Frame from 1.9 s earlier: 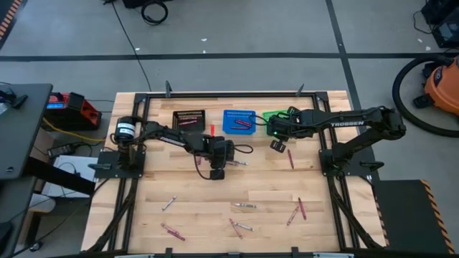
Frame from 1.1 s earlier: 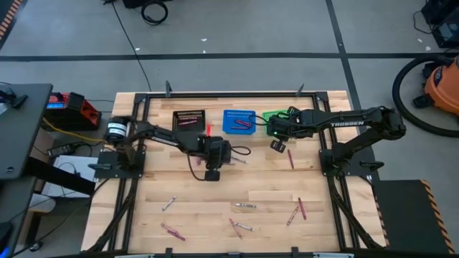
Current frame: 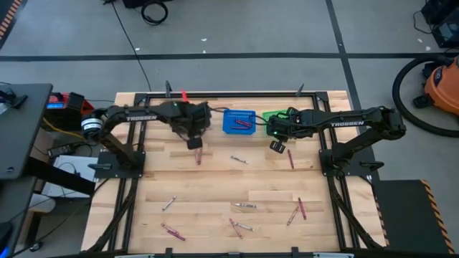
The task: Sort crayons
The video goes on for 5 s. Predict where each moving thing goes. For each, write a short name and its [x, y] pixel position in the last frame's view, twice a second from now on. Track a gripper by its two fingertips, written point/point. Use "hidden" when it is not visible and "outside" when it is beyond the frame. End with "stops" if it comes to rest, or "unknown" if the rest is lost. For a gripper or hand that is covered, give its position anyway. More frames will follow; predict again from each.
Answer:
robot's left gripper: [198, 130]/[198, 131] [188, 119]/[189, 120] [189, 118]/[190, 119] [190, 122]/[190, 123] [186, 120]/[188, 123] [185, 125]/[187, 129] [186, 149]/[188, 154] [180, 176]/[183, 180] [169, 192]/[173, 196] [165, 200]/[169, 203] [167, 202]/[170, 206]

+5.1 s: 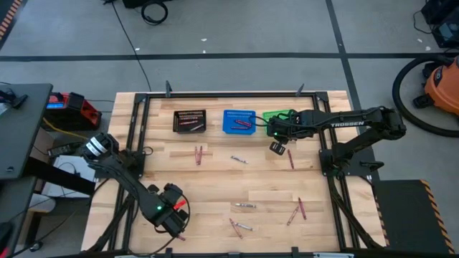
robot's left gripper: [167, 203]/[171, 206] [163, 197]/[167, 201] [148, 186]/[151, 189] [158, 199]/[162, 203] [165, 202]/[168, 206] [166, 203]/[170, 206] [164, 204]/[168, 208] [164, 204]/[166, 206] [164, 205]/[165, 205] [172, 201]/[173, 202] [197, 186]/[198, 187]
robot's right gripper: [277, 135]/[279, 131] [277, 135]/[279, 131] [276, 134]/[277, 131] [276, 134]/[277, 131] [276, 134]/[278, 131] [276, 134]/[278, 131] [276, 135]/[278, 131] [276, 135]/[278, 131] [276, 135]/[278, 131] [265, 154]/[266, 150] [256, 165]/[255, 161]

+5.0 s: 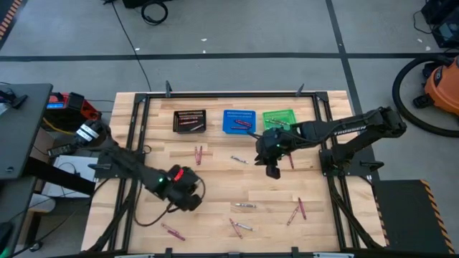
gray crayon: hidden hidden [231, 168] [233, 165] [236, 162] [237, 159] [238, 157] [237, 156] [246, 144] hidden hidden
robot's left gripper: [197, 186]/[198, 187] [224, 173]/[225, 174] [235, 168]/[235, 169] [237, 165]/[237, 166] [238, 162]/[238, 163] [239, 158]/[239, 159] [239, 158]/[239, 159] [238, 156]/[239, 160] [230, 155]/[231, 161] [226, 158]/[227, 163] [223, 158]/[224, 164]
robot's right gripper: [256, 165]/[255, 161] [253, 169]/[253, 165] [245, 169]/[245, 165] [241, 165]/[241, 158] [238, 163]/[238, 155] [237, 159]/[237, 153] [237, 156]/[237, 155] [237, 154]/[237, 152] [246, 142]/[247, 140] [263, 127]/[263, 126] [271, 120]/[272, 118]

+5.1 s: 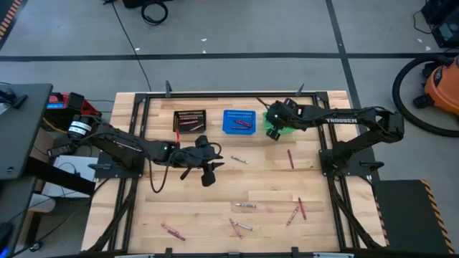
dark pink crayon: [290, 159] [290, 159] [290, 159] [290, 159] [290, 159] [290, 159] [290, 159] [291, 158] [287, 159] [271, 159] [255, 158]
robot's right gripper: [273, 119]/[273, 117] [279, 119]/[281, 116] [279, 119]/[281, 116] [273, 130]/[275, 127] [282, 151]/[284, 148] [290, 160]/[292, 157] [289, 160]/[292, 157] [289, 156]/[289, 156] [287, 158]/[287, 158] [271, 160]/[271, 160] [255, 158]/[255, 158]

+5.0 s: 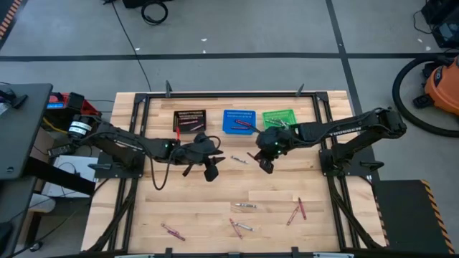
dark pink crayon: [255, 158] [245, 162] [242, 161] [239, 158] [238, 156] [238, 154] [237, 145] [230, 126] [233, 119] hidden hidden
robot's left gripper: [224, 153]/[225, 158] [231, 156]/[233, 164] [236, 153]/[238, 161] [238, 151]/[239, 159] [239, 150]/[240, 155] [239, 150]/[239, 151] [238, 144]/[239, 145] [232, 126]/[233, 127] [234, 116]/[235, 117] [239, 118]/[239, 119] [232, 118]/[232, 120]
robot's right gripper: [255, 158]/[255, 158] [245, 162]/[245, 162] [243, 161]/[243, 161] [239, 156]/[239, 156] [238, 156]/[238, 156] [238, 155]/[238, 154] [241, 160]/[241, 157] [246, 171]/[246, 168] stops

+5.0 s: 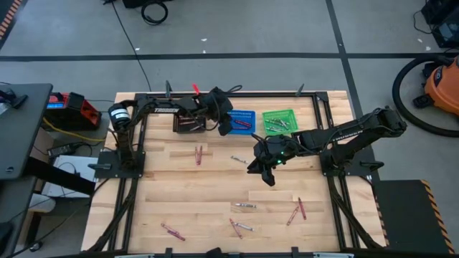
robot's left gripper: [232, 118]/[232, 120] [234, 117]/[235, 120] [240, 121]/[241, 125] [223, 138]/[223, 143] [213, 146]/[213, 152] [210, 161]/[210, 166] [224, 169]/[225, 174] [222, 181]/[224, 186] [211, 185]/[212, 191] stops
robot's right gripper: [248, 173]/[248, 169] [247, 172]/[247, 168] [251, 173]/[251, 170] [251, 171]/[251, 167] [246, 172]/[246, 169] [248, 185]/[248, 181] [248, 196]/[248, 192] [244, 205]/[244, 200] [239, 214]/[239, 210] [244, 209]/[245, 204] [248, 207]/[249, 203]

